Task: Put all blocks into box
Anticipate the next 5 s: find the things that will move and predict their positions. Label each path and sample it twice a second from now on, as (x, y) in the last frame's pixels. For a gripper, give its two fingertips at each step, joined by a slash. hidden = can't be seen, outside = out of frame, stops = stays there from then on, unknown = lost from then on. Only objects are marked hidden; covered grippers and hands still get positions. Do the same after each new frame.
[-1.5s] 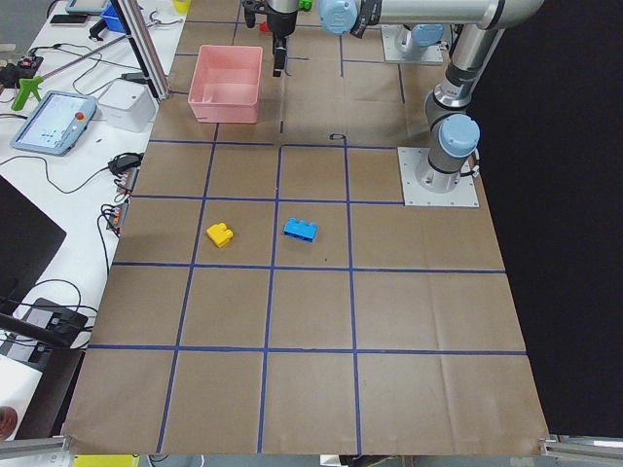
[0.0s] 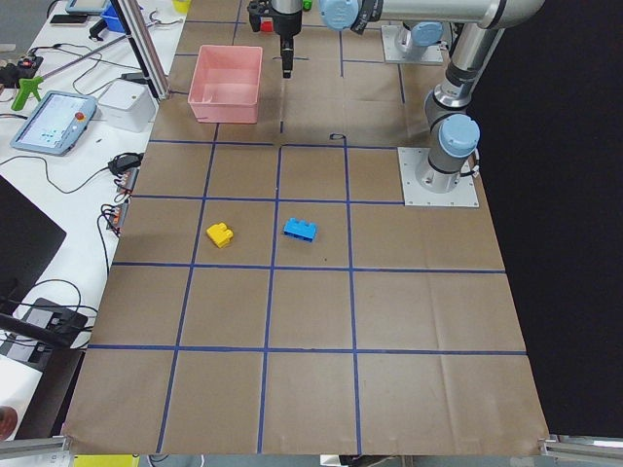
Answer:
blue block: (300, 230) (300, 230) (300, 230) (300, 230) (300, 230) (300, 230) (300, 230) (300, 230) (301, 231) (299, 230) (279, 203)
robot's left gripper: (286, 79)/(285, 58) (284, 108)/(286, 86) (296, 177)/(304, 150) (301, 203)/(312, 177) (292, 228)/(300, 204) (285, 238)/(291, 213) (288, 240)/(295, 217) (291, 239)/(301, 217) (293, 237)/(301, 220) (294, 238)/(301, 224) (279, 228)/(287, 212)
robot's right gripper: outside outside outside outside outside (308, 2)/outside (307, 5)/outside (305, 8)/outside (305, 9)/(306, 0) (305, 6)/outside outside

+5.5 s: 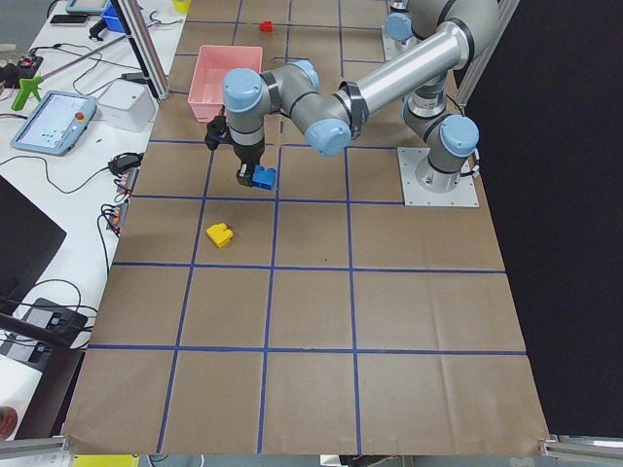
blue block: (259, 177) (228, 117) (208, 74) (215, 74) (216, 87) (217, 97) hidden hidden hidden hidden (217, 97)
robot's left gripper: (249, 183)/(255, 166) (216, 122)/(217, 106) (204, 77)/(203, 63) (215, 83)/(214, 70) (218, 86)/(216, 70) (204, 94)/(202, 74) (194, 139)/(194, 116) (198, 194)/(202, 167) (201, 216)/(221, 193) (198, 225)/(223, 208) (203, 237)/(227, 222)
robot's right gripper: outside outside outside (256, 10)/(256, 5) (244, 39)/(246, 36) (230, 43)/(233, 43) (227, 42)/(231, 42) (228, 31)/(231, 28) (240, 17)/(240, 8) (251, 19)/(250, 7) (262, 31)/(262, 20)

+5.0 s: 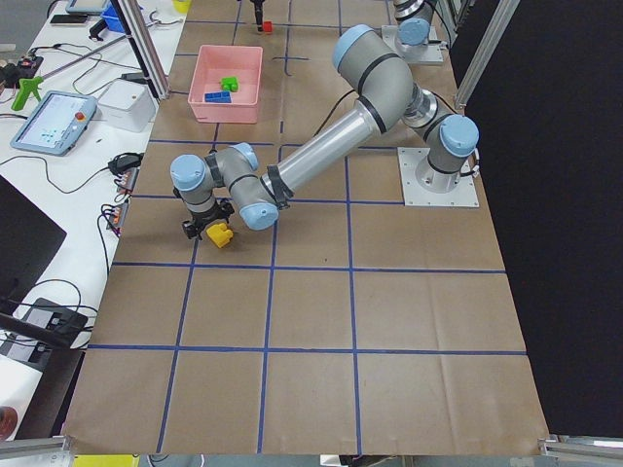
yellow block: (220, 234) (220, 234) (221, 234) (217, 232) (204, 214) (201, 172) (199, 130) (204, 106) (210, 85) (217, 85) (225, 90)
red block: (266, 26) (265, 25) (264, 24) (259, 20) (246, 9) hidden hidden hidden (214, 93) stops
robot's left gripper: (202, 237)/(226, 222) (213, 239)/(236, 225) (217, 239)/(234, 228) (211, 239)/(227, 229) (194, 223)/(210, 211) (193, 187)/(204, 172) (198, 142)/(203, 126) (207, 107)/(206, 92) (214, 89)/(211, 77) (220, 92)/(217, 81) (219, 91)/(216, 79)
robot's right gripper: (261, 30)/(261, 19) (267, 34)/(266, 23) (269, 31)/(269, 26) (261, 20)/(261, 15) (245, 13)/(245, 10) (229, 38)/(231, 38) (218, 55)/(220, 55) (218, 51)/(223, 50) (234, 26)/(237, 24) outside outside

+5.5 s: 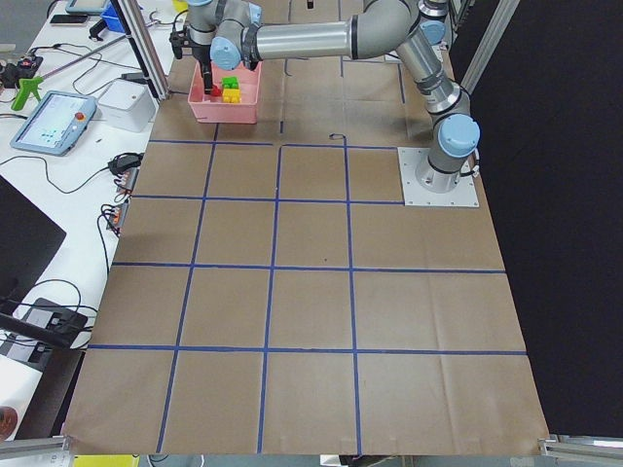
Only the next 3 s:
robot's left gripper: (209, 94)/(205, 76) (223, 102)/(224, 82) (257, 91)/(262, 72) (271, 81)/(276, 62) stops
robot's right gripper: (311, 9)/outside (312, 8)/outside outside outside outside outside outside

